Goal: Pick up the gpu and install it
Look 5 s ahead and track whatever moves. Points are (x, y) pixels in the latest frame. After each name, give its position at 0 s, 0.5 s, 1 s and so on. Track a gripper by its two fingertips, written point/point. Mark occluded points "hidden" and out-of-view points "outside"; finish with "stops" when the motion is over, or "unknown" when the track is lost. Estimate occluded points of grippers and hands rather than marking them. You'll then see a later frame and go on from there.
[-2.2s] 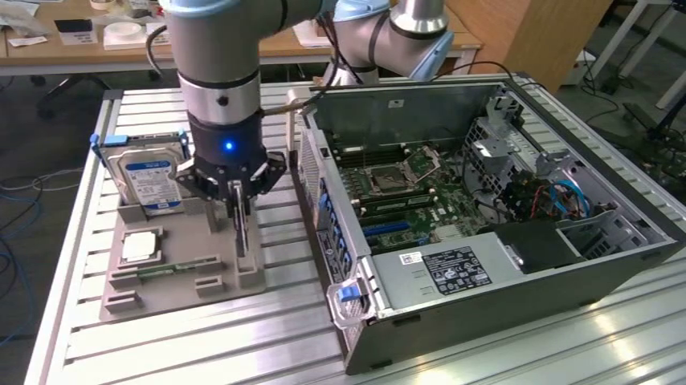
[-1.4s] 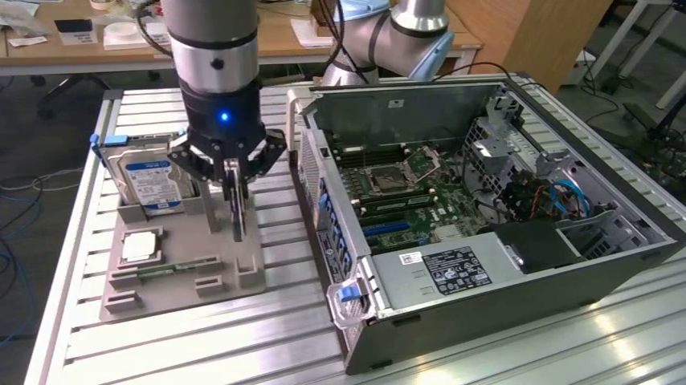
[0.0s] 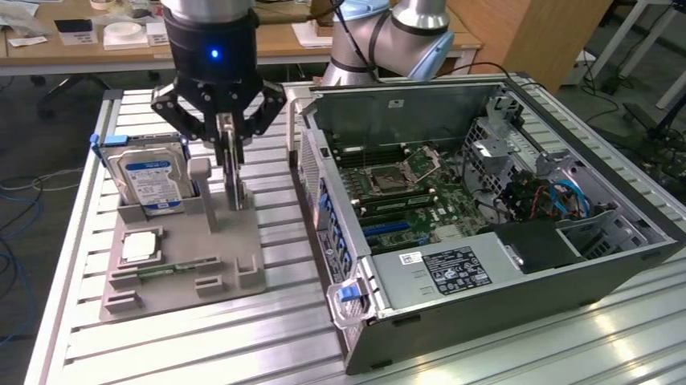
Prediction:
graphics card: (230, 164) (229, 149) (227, 134) (225, 123) (224, 116) (225, 115) (232, 115) (240, 114) (247, 114) (255, 113) (263, 113)
gripper: (238, 161)/(223, 163) (236, 148)/(220, 149) (234, 132)/(217, 133) (232, 118)/(215, 119) (232, 117)/(215, 118) (233, 116)/(216, 117) (240, 116)/(223, 117) (247, 115)/(230, 116) (254, 115)/(237, 116) (261, 114)/(245, 115) (268, 114)/(252, 115)

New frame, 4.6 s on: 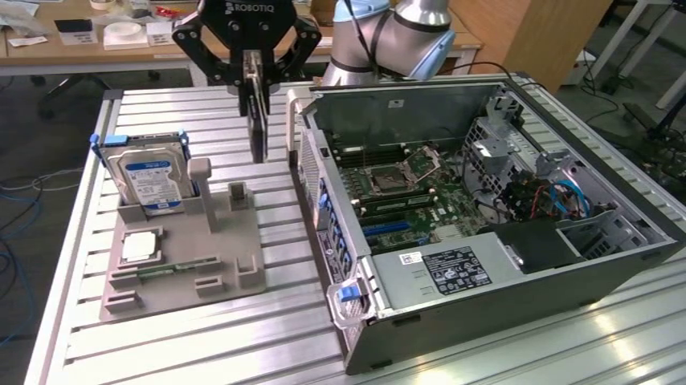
graphics card: (256, 113) (265, 113) (272, 112) (279, 111) (285, 111) (292, 110) (298, 110) (304, 109) (311, 109) (317, 109) (323, 108)
gripper: (262, 114)/(246, 115) (270, 114)/(254, 115) (276, 113)/(260, 114) (282, 113)/(267, 113) (289, 112)/(273, 113) (295, 112)/(280, 112) (301, 111)/(286, 112) (307, 111)/(292, 111) (313, 110)/(298, 111) (318, 110)/(303, 110) (324, 109)/(309, 110)

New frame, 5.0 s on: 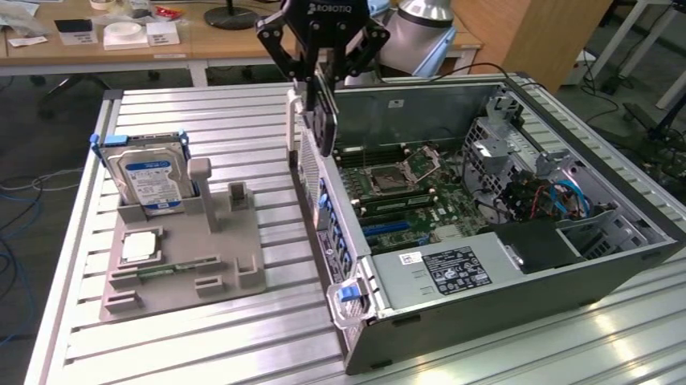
graphics card: (323, 108) (328, 108) (334, 108) (341, 107) (349, 107) (359, 106) (382, 105) (390, 105) (396, 104) (401, 104) (403, 104)
gripper: (324, 109)/(309, 110) (329, 109)/(314, 110) (334, 108)/(319, 109) (340, 108)/(326, 109) (348, 107)/(334, 108) (356, 107)/(342, 108) (377, 105)/(364, 106) (384, 104)/(371, 106) (390, 104)/(377, 105) (395, 104)/(383, 105) (398, 103)/(385, 105)

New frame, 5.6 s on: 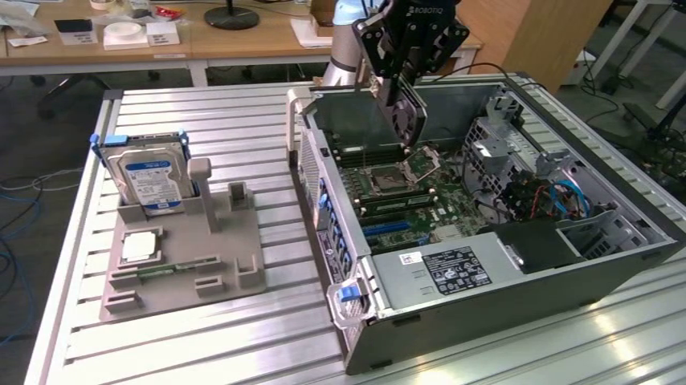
graphics card: (404, 104) (409, 104) (414, 104) (419, 104) (425, 105) (430, 106) (435, 107) (441, 108) (446, 109) stops
gripper: (398, 103)/(385, 105) (398, 103)/(385, 105) (400, 103)/(388, 105) (410, 103)/(398, 105) (419, 104)/(407, 106) (424, 106)/(412, 108) (429, 107)/(418, 109) (435, 108)/(423, 109) (442, 109)/(431, 110) (448, 110)/(437, 111) (448, 110)/(437, 111)

